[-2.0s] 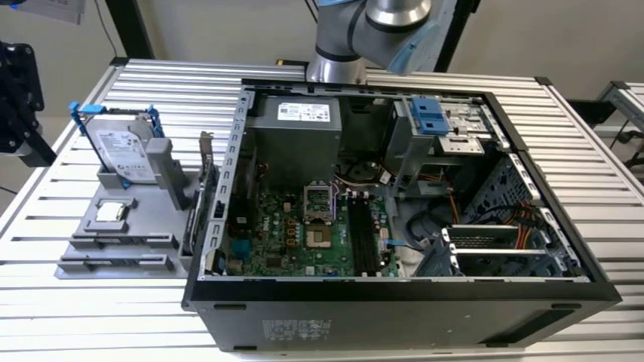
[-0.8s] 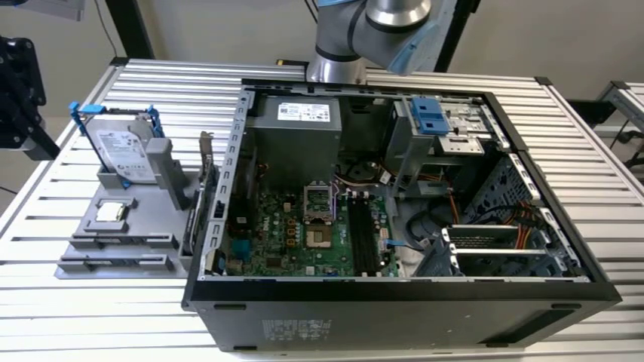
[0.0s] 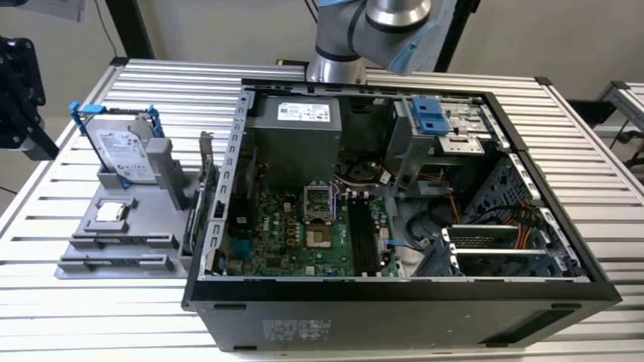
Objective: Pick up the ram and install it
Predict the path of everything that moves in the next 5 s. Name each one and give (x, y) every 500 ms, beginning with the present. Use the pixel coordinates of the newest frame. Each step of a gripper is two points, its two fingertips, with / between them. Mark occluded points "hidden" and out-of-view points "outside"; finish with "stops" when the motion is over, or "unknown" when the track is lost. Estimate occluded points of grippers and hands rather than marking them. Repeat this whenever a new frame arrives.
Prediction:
gripper: (48, 153)/(48, 153) (56, 113)/(23, 180) (56, 113)/(23, 180) (56, 113)/(23, 180) (54, 113)/(20, 180) (54, 116)/(20, 182) (57, 121)/(24, 187) (62, 127)/(30, 192) (67, 133)/(36, 198) (71, 139)/(41, 203) (74, 145)/(45, 209)

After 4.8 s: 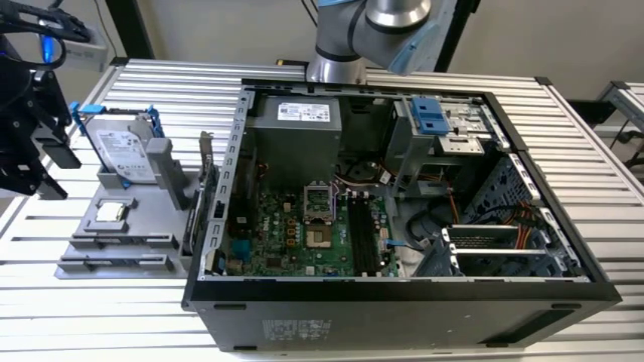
gripper: (73, 143)/(43, 207) (77, 149)/(47, 213) (80, 155)/(51, 218) (83, 161)/(54, 224) (86, 167)/(57, 229) (89, 173)/(62, 234) (92, 178)/(65, 239) (96, 184)/(69, 244) (99, 193)/(73, 253) (102, 197)/(77, 256) (105, 202)/(80, 260)

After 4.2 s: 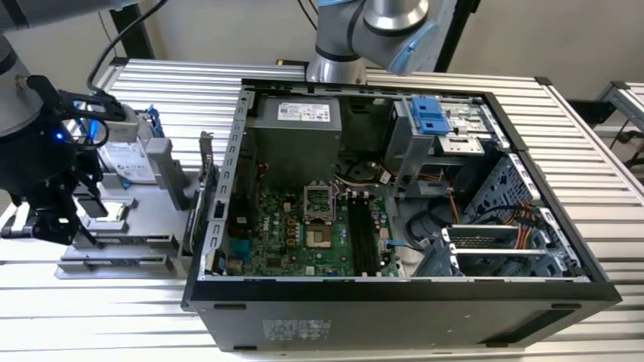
gripper: (101, 195)/(74, 254) (104, 199)/(78, 258) (106, 203)/(82, 261) (109, 206)/(84, 264) (111, 208)/(86, 265) (112, 211)/(88, 268) (114, 214)/(89, 271) (115, 216)/(91, 273) (116, 216)/(92, 273) (118, 219)/(95, 276) (120, 222)/(98, 279)

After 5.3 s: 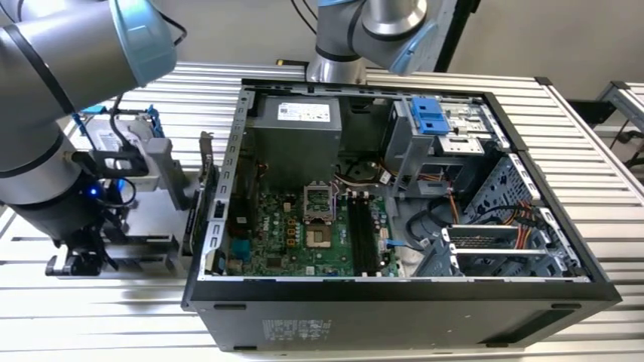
gripper: (121, 224)/(99, 281) (123, 226)/(101, 283) (123, 227)/(101, 283) (123, 227)/(101, 283) (123, 227)/(101, 283) (122, 227)/(101, 284) (122, 228)/(101, 284) (120, 238)/(106, 276) (116, 259)/(116, 259) stops

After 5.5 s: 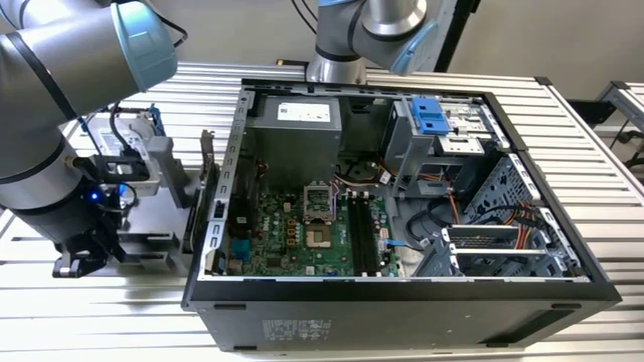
RAM stick: (114, 258) (112, 256) (111, 254) (109, 251) (107, 249) (105, 246) (103, 243) (101, 241) (99, 238) (97, 236) (95, 233)
gripper: (115, 258)/(115, 258) (113, 256)/(113, 256) (112, 254)/(112, 254) (110, 252)/(110, 252) (108, 250)/(108, 250) (106, 247)/(106, 247) (104, 244)/(104, 244) (101, 241)/(101, 241) (99, 237)/(99, 237) (96, 234)/(96, 234) (94, 231)/(94, 231)

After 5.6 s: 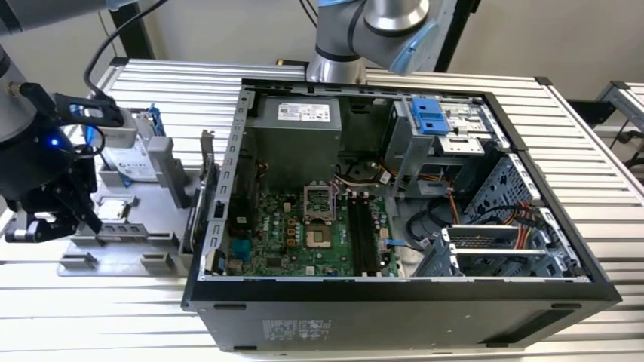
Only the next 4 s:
RAM stick: (94, 229) (92, 226) (90, 223) (88, 220) (86, 216) (84, 213) (82, 209) (80, 207) (78, 203)
gripper: (91, 228)/(91, 228) (88, 225)/(88, 225) (86, 221)/(86, 221) (83, 217)/(83, 217) (80, 213)/(80, 213) (77, 210)/(77, 210) (75, 207)/(75, 207) (72, 204)/(72, 204) (70, 201)/(70, 201)

